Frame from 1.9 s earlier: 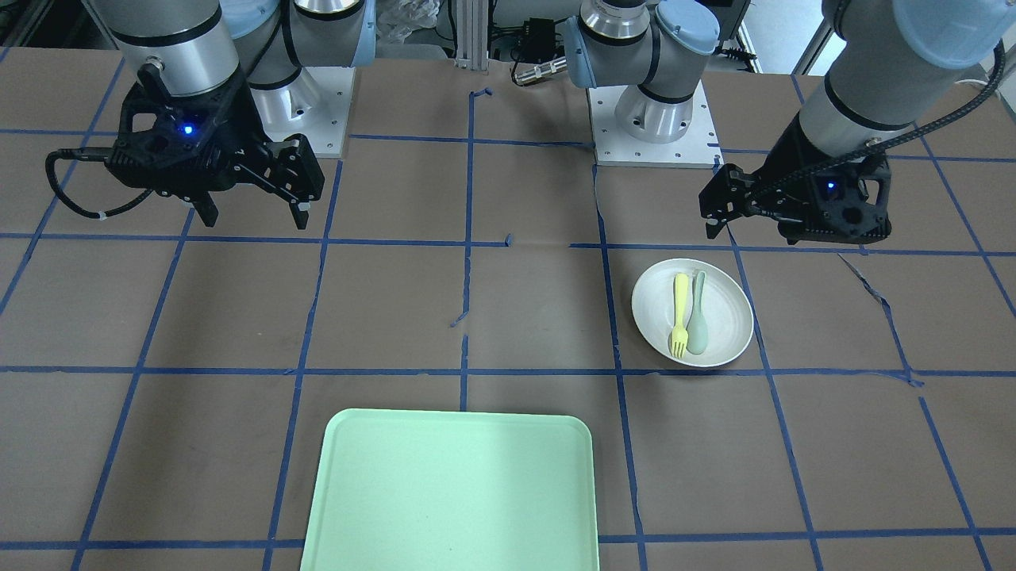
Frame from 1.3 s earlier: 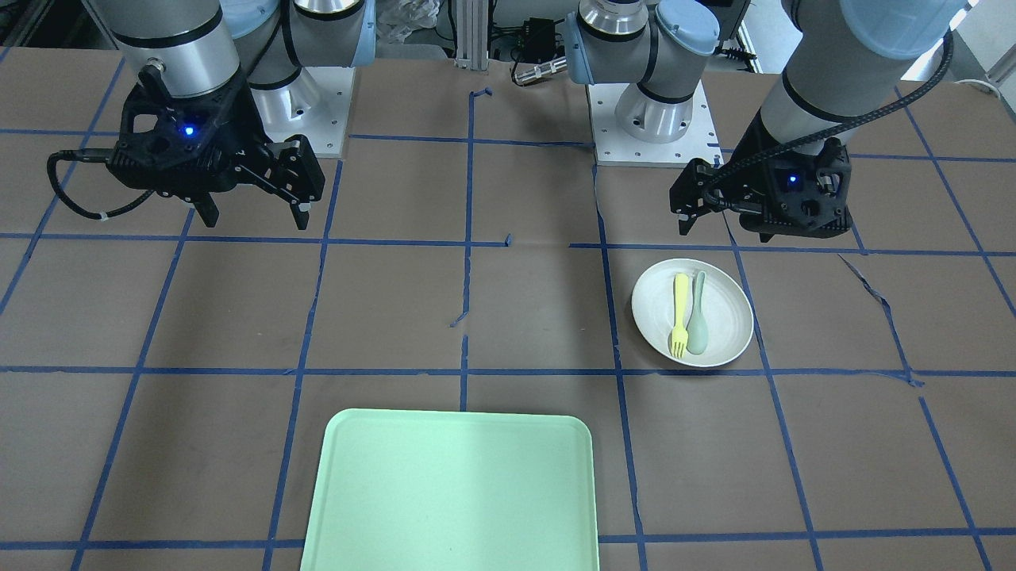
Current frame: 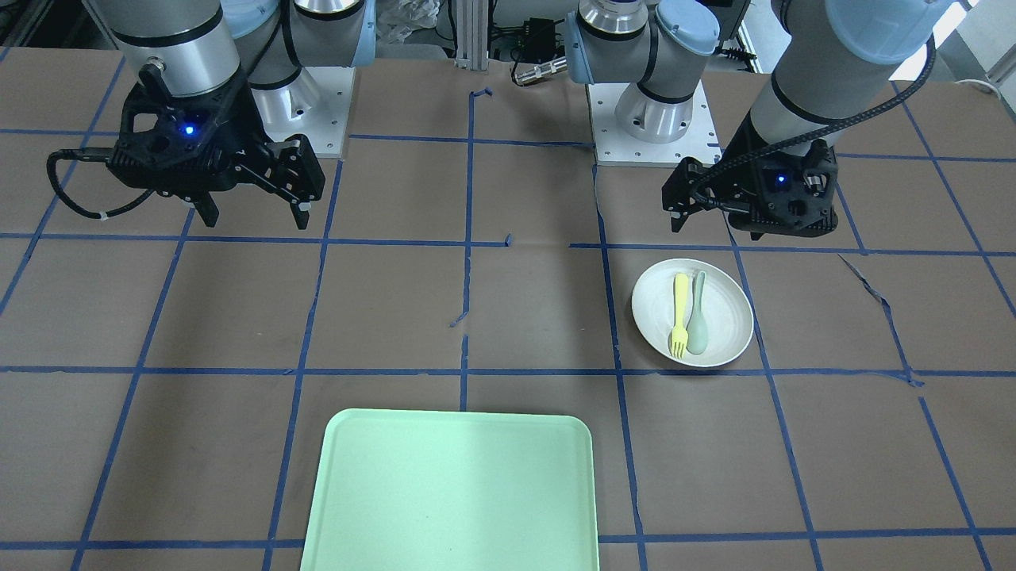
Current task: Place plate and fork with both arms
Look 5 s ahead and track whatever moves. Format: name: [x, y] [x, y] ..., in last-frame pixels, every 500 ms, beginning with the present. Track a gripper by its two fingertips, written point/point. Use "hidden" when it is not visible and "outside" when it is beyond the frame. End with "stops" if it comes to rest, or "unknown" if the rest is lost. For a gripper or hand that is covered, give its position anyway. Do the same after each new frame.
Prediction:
robot's left gripper: [748, 235]/[676, 229] [748, 237]/[676, 230] [754, 250]/[682, 244] [778, 256]/[709, 253] [841, 264]/[781, 259] [806, 288]/[764, 278] [770, 294]/[750, 289] [765, 299]/[734, 291] [752, 303]/[728, 296] [740, 304]/[730, 302] [743, 306]/[741, 306]

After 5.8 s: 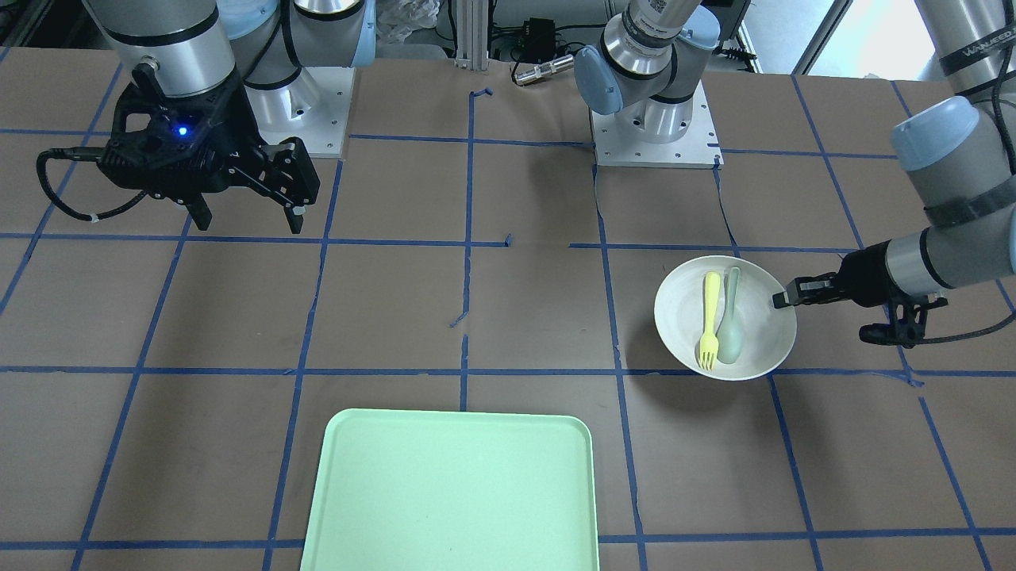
white round plate: [726, 317] [670, 372] [614, 426] [561, 476] [523, 491] [489, 504] stops
yellow plastic fork: [710, 320] [653, 374] [597, 428] [543, 478] [507, 494] [474, 509] stops
pale green spoon: [730, 317] [675, 371] [619, 424] [565, 473] [528, 488] [495, 501] stops
robot's left gripper: [775, 303]/[773, 303] [766, 336]/[763, 336] [718, 402]/[715, 403] [624, 455]/[622, 455] [570, 476]/[567, 476] [552, 481]/[549, 482] [546, 477]/[537, 479] [606, 441]/[552, 454] [705, 390]/[638, 395] [775, 329]/[702, 328] [793, 268]/[718, 267]
robot's right gripper: [296, 228]/[211, 225] [296, 228]/[211, 224] [297, 228]/[212, 224] [296, 228]/[211, 224] [296, 227]/[211, 223] [296, 226]/[212, 223] [296, 226]/[212, 223] [297, 228]/[212, 224] [303, 227]/[218, 224] [334, 285]/[248, 284] [419, 419]/[343, 414]

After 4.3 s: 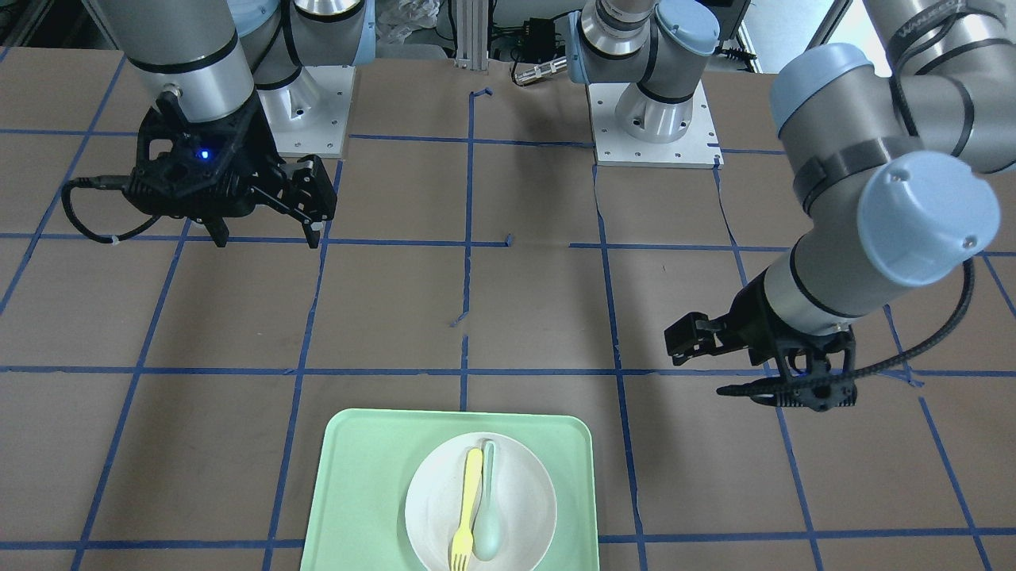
robot's left gripper: [748, 356]/[678, 357] [794, 281]/[718, 279] [789, 260]/[715, 259] [779, 264]/[707, 264] [779, 267]/[708, 266] [780, 267]/[709, 266] [783, 255]/[711, 254] [773, 254]/[703, 254] [766, 266]/[698, 266] stops
robot's right gripper: [315, 246]/[230, 245] [393, 382]/[311, 380] [444, 447]/[379, 440] [467, 468]/[421, 465] [477, 483]/[441, 481] [484, 485]/[453, 484] [483, 484]/[452, 482] [481, 484]/[453, 482] stops

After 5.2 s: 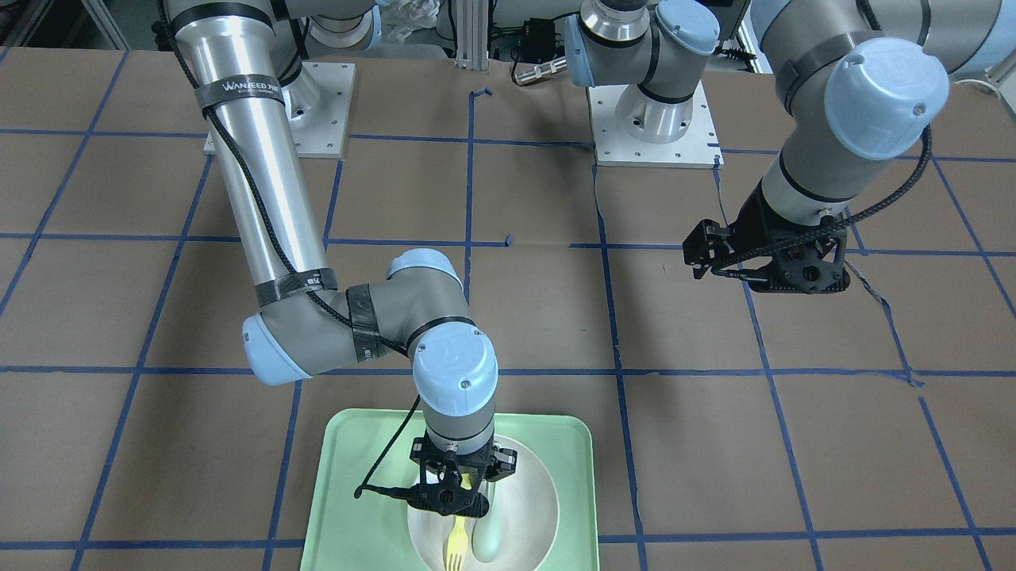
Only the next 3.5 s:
yellow plastic fork: [460, 514] [452, 518] [402, 522] [396, 515] [390, 509] stops
robot's left gripper: [766, 274]/[698, 274] [766, 272]/[697, 272] [764, 251]/[694, 250] [765, 237]/[694, 235] [764, 236]/[693, 235] [765, 237]/[694, 236] [764, 224]/[692, 222] [750, 209]/[678, 204]
robot's right gripper: [473, 480]/[458, 478] [470, 481]/[455, 479] [418, 488]/[402, 487] [395, 470]/[380, 470] [393, 466]/[367, 466] [387, 431]/[327, 430] [352, 354]/[276, 355] [315, 258]/[226, 261]

